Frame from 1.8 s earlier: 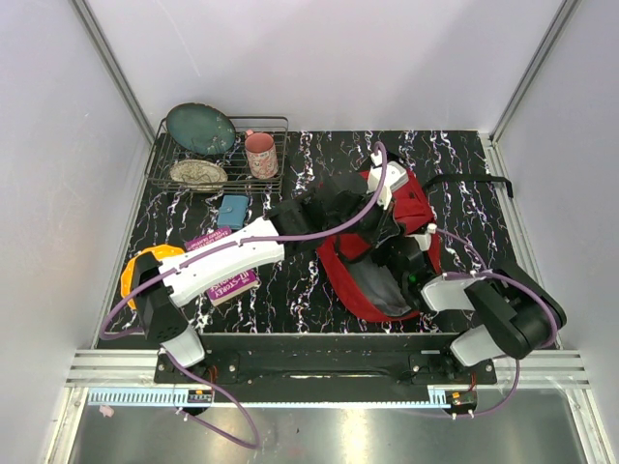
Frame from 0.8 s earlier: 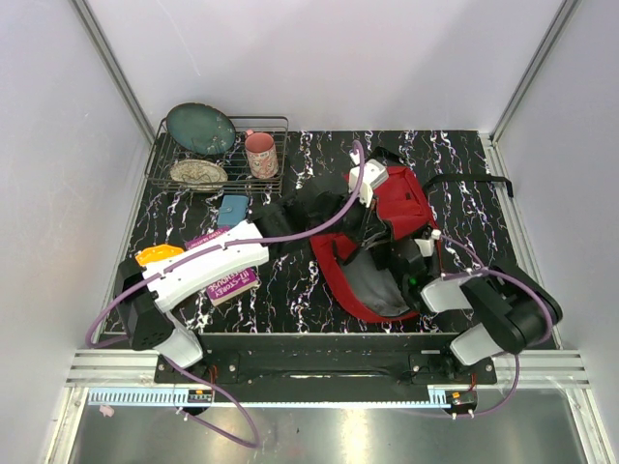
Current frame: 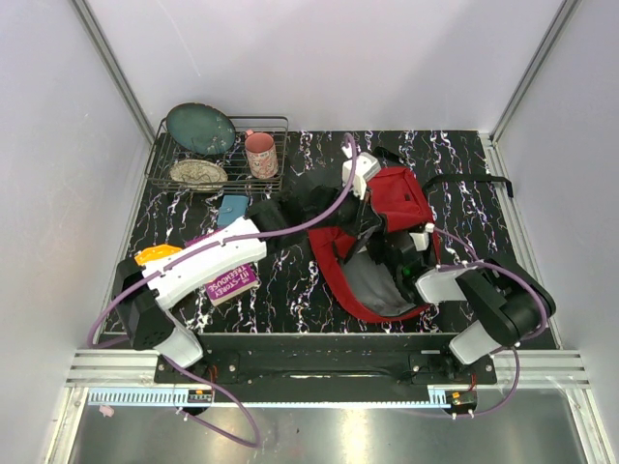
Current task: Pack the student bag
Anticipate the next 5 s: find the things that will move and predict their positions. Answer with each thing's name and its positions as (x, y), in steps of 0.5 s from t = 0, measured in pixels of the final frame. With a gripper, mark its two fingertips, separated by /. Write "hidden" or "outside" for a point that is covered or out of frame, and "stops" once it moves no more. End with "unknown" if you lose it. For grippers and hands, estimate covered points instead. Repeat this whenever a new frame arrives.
red backpack: (374, 244) (372, 243) (370, 242) (363, 233) (350, 218) stops
dark-covered book: hidden (372, 221) (370, 218) (360, 206) (345, 193) hidden hidden hidden hidden hidden hidden
left gripper: (377, 228)/(381, 224) (360, 210)/(364, 206) (363, 211)/(367, 207) (357, 203)/(361, 199) (339, 205)/(344, 199) (317, 229)/(326, 216) (273, 251)/(274, 232) (229, 271)/(219, 248) (228, 274)/(213, 251) stops
right gripper: (369, 244)/(377, 236) (369, 248)/(379, 242) (372, 254)/(382, 249) (356, 243)/(368, 236) (359, 240)/(374, 242) (385, 270)/(405, 288) (344, 267)/(362, 261) (286, 257)/(301, 221) (266, 264)/(273, 224) (259, 267)/(263, 227) (249, 267)/(257, 229)

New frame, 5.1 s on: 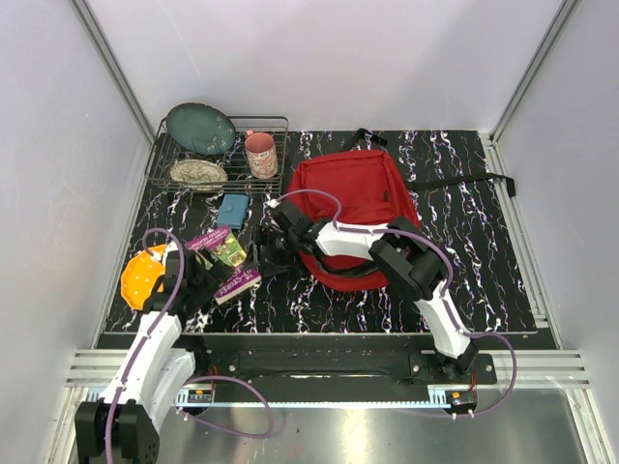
purple paperback book: (222, 264) (227, 260) (239, 263) (245, 260) (262, 233) (283, 229) (324, 228) (346, 231) (342, 239) (338, 242) (329, 237)
left gripper: (230, 276)/(214, 253) (229, 280)/(217, 265) (236, 284)/(233, 277) (241, 276)/(243, 271) (253, 257)/(255, 253) (269, 256)/(272, 252) (268, 264)/(283, 252) (279, 258)/(298, 243) (311, 236)/(320, 229) (327, 225)/(331, 221) (318, 220)/(322, 216)
right gripper: (247, 267)/(255, 230) (252, 266)/(263, 240) (262, 275)/(274, 251) (260, 272)/(275, 251) (273, 250)/(285, 239) (289, 246)/(296, 239) (325, 247)/(329, 242) (346, 252)/(349, 248) (343, 259)/(347, 256) (341, 264)/(345, 260) (348, 257)/(358, 262)

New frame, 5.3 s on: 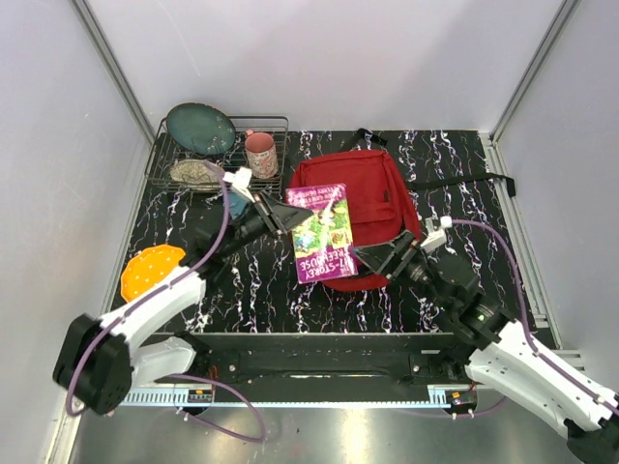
purple paperback book: (322, 233) (293, 220) (296, 219) (298, 214) (311, 217) (371, 227) (457, 246) (492, 259) (460, 264) (425, 271) (392, 270)
left gripper: (309, 216)/(313, 212) (270, 217)/(275, 205) (274, 213)/(280, 203) (276, 209)/(282, 199) (277, 217)/(287, 200) (298, 238)/(314, 215) (342, 264)/(359, 247) (358, 283)/(377, 263) (351, 262)/(361, 252) (348, 229)/(353, 225) (354, 205)/(359, 201)
right gripper: (354, 251)/(370, 263) (336, 254)/(361, 272) (320, 239)/(340, 256) (312, 230)/(325, 238) (318, 231)/(324, 231) (372, 243)/(377, 241) (450, 265)/(456, 262) (483, 278)/(489, 275) (456, 280)/(462, 278) (425, 285)/(431, 282) (395, 283)/(400, 279)

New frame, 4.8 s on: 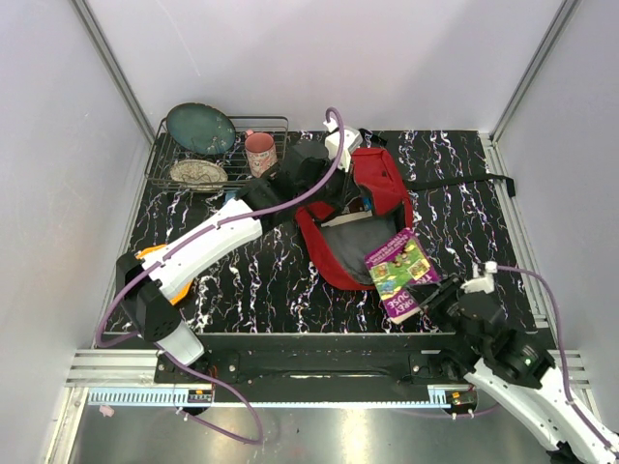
purple paperback book: (403, 276) (369, 260) (363, 233) hidden hidden (354, 215) (352, 211) hidden hidden hidden hidden
left gripper: (350, 201)/(355, 197) (363, 213)/(367, 209) (362, 218)/(367, 215) (361, 221)/(366, 217) (359, 225)/(363, 221) (358, 226)/(363, 222) (358, 227)/(363, 223) (359, 228)/(363, 224) (359, 229)/(364, 225) (359, 231)/(364, 227) (359, 236)/(364, 232)
right gripper: (406, 289)/(411, 285) (374, 272)/(378, 268) (362, 246)/(367, 242) (357, 235)/(363, 230) (357, 233)/(363, 226) (364, 238)/(384, 217) (368, 241)/(395, 212) (359, 237)/(380, 218) (362, 241)/(389, 217) (366, 242)/(394, 215) (373, 250)/(402, 246)

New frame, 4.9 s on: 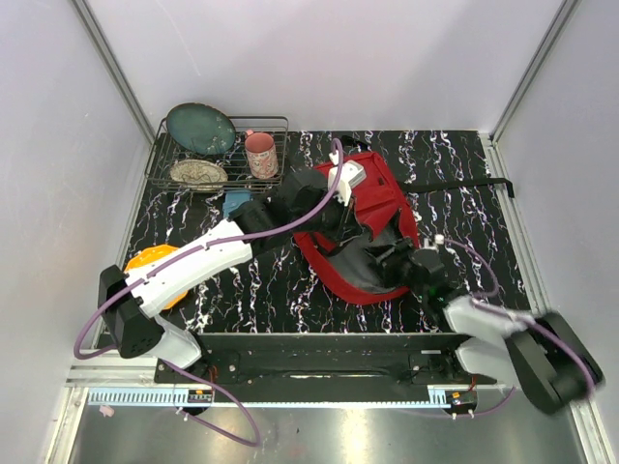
left gripper: (359, 235)/(364, 231) (363, 245)/(368, 241) (343, 277)/(355, 265) (331, 266)/(344, 253) (319, 255)/(332, 240) (310, 247)/(318, 243) (309, 271)/(313, 265) (309, 248)/(323, 238) (309, 241)/(321, 233) (307, 238)/(315, 232) (305, 249)/(309, 244)
right gripper: (366, 250)/(398, 243) (421, 249)/(430, 269) (406, 249)/(411, 236) (394, 256)/(405, 242) (382, 263)/(399, 247) (395, 272)/(404, 258) (407, 260)/(413, 252) (412, 250)/(419, 238) (402, 247)/(412, 249) (389, 248)/(403, 259) (366, 262)/(381, 262)

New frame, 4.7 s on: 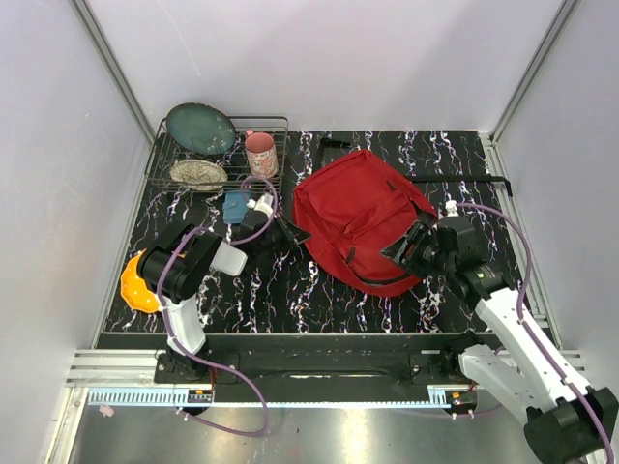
red backpack: (364, 223) (359, 233) (358, 237) (359, 239) (359, 239) (356, 240) (350, 241) stops
left gripper: (306, 239)/(310, 234) (304, 257)/(309, 252) (305, 263)/(309, 258) (308, 269)/(312, 264) (309, 270)/(314, 265) (302, 266)/(308, 261) (291, 258)/(300, 252) (306, 269)/(323, 257) (320, 281)/(336, 263) (329, 292)/(337, 266) (343, 304)/(349, 282)
right gripper: (381, 252)/(399, 262) (353, 271)/(366, 263) (352, 274)/(358, 267) (356, 275)/(360, 270) (363, 276)/(367, 272) (371, 278)/(375, 275) (375, 280)/(379, 277) (370, 277)/(374, 278) stops

